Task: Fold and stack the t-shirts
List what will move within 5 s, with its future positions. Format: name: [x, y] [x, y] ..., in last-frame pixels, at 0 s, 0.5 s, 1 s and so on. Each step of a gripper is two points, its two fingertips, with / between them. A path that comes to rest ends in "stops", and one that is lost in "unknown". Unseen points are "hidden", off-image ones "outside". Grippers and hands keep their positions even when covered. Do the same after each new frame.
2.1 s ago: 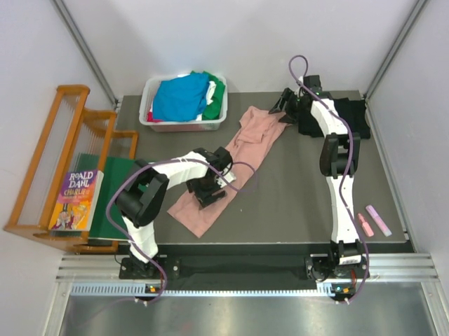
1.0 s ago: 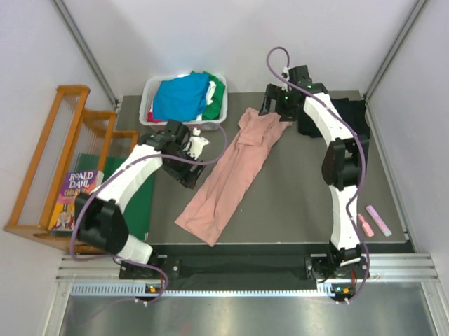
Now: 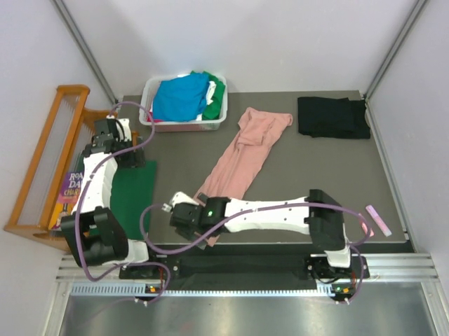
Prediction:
pink t-shirt: [234, 173] [234, 173] [234, 173] [234, 173] [234, 173] [234, 174] [237, 181] [240, 188] [242, 185] [244, 175] [245, 169]
robot's left gripper: [121, 166]/[143, 164] [129, 170]/[150, 167] [130, 174]/[151, 172] [130, 174]/[151, 172] [128, 173]/[149, 172] [127, 172]/[148, 172] [126, 172]/[147, 172] [126, 171]/[147, 170] [126, 167]/[147, 166] [128, 169]/[149, 169] [128, 170]/[149, 170]
robot's right gripper: [203, 236]/[216, 214] [192, 244]/[201, 224] [188, 235]/[193, 225] [189, 235]/[196, 223] [192, 230]/[198, 221] [195, 221]/[198, 216] [199, 227]/[201, 225] [212, 248]/[213, 246] [227, 215]/[228, 213] [233, 171]/[234, 169] [238, 164]/[240, 163]

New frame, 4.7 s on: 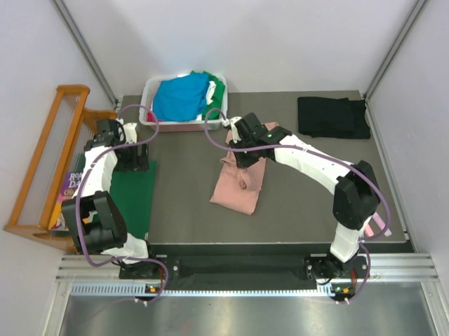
pink t-shirt: [245, 169] [245, 168] [245, 167] [245, 167] [245, 167] [245, 167] [245, 167] [245, 167] [243, 170] [245, 176] [249, 183]
robot's left gripper: [128, 170]/[149, 169] [129, 171]/[150, 171] [133, 173]/[153, 173] [184, 179]/[199, 190] [202, 195]/[216, 204] [209, 194]/[222, 203] [212, 200]/[221, 206] [218, 203]/[218, 203] [215, 209]/[215, 209] [209, 209]/[209, 210] [206, 199]/[208, 203]
robot's right gripper: [239, 165]/[240, 164] [233, 157]/[243, 152] [248, 145]/[261, 142] [250, 189]/[259, 190] [247, 207]/[255, 209] [247, 212]/[255, 213] [245, 212]/[253, 213] [246, 211]/[250, 211] [252, 211]/[252, 211] [263, 214]/[263, 214] [268, 209]/[268, 209]

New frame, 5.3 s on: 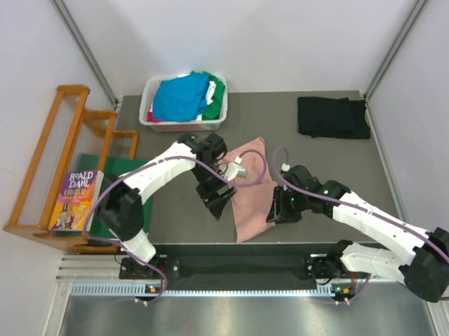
robot's left gripper: [211, 206]/[219, 219] [226, 179]/[238, 189] [223, 167]/[237, 173] [224, 154]/[238, 158] [220, 157]/[234, 161] [221, 170]/[233, 183] [219, 206]/[229, 217] [227, 216]/[238, 226] [225, 221]/[235, 228] [234, 223]/[243, 230] [228, 228]/[239, 239]
robot's right gripper: [267, 220]/[275, 221] [261, 203]/[285, 205] [260, 205]/[281, 210] [252, 201]/[272, 206] [250, 199]/[269, 205] [258, 204]/[277, 208] [272, 222]/[291, 227] [273, 227]/[286, 232] [268, 221]/[277, 225] stops

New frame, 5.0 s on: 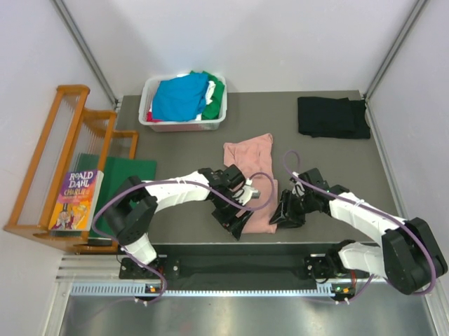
pink t-shirt: [253, 186] [253, 186] [253, 186] [253, 186] [252, 184] [251, 187] [250, 181] [249, 174] [249, 170] [250, 165] [250, 162]
robot's left gripper: [228, 228]/[239, 239] [225, 227]/[235, 236] [229, 224]/[237, 231] [233, 231]/[233, 231] [236, 228]/[236, 228] [231, 228]/[231, 228] [233, 219]/[233, 219] [231, 154]/[231, 154] [231, 154]/[231, 154] [227, 152]/[227, 152] [225, 150]/[226, 150]
robot's right gripper: [270, 222]/[277, 226] [271, 224]/[277, 227] [272, 225]/[277, 227] [274, 228]/[275, 228] [273, 220]/[273, 220] [276, 224]/[276, 224] [273, 208]/[273, 208] [263, 161]/[264, 161] [262, 145]/[262, 145] [265, 139]/[265, 139] [265, 146]/[265, 146]

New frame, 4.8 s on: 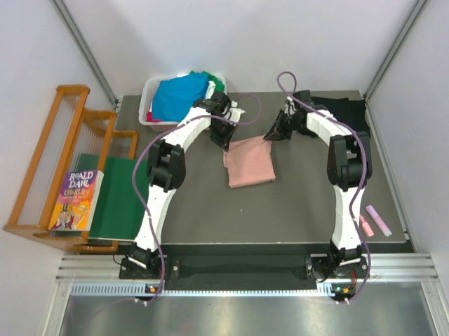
robot's left gripper: [226, 150]/[226, 150] [218, 146]/[233, 154] [207, 135]/[224, 143] [196, 139]/[213, 151] [183, 152]/[202, 165] [182, 150]/[201, 163] [181, 153]/[200, 167] [181, 155]/[200, 169] [180, 155]/[199, 168] [179, 158]/[198, 171] [180, 159]/[199, 172]
robot's right gripper: [265, 139]/[265, 139] [265, 140]/[268, 143] [265, 122]/[280, 132] [245, 140]/[257, 152] [241, 164]/[252, 176] [238, 153]/[251, 165] [239, 145]/[248, 158] [236, 139]/[245, 153] [220, 145]/[228, 159] [222, 140]/[230, 154] [227, 134]/[233, 149]

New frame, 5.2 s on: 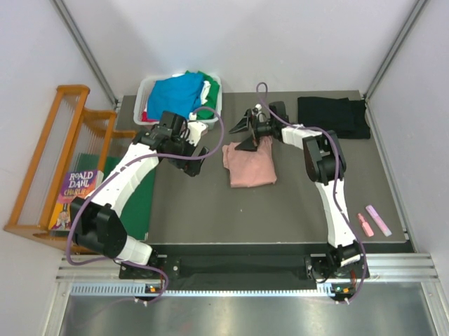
robot's right gripper: [229, 133]/[235, 148] [248, 141]/[254, 154] [249, 171]/[257, 185] [243, 148]/[252, 160] [225, 168]/[235, 181] [223, 171]/[235, 182] [218, 154]/[228, 166] [220, 142]/[229, 156] [230, 135]/[237, 149] [248, 131]/[256, 145] [284, 128]/[291, 143]

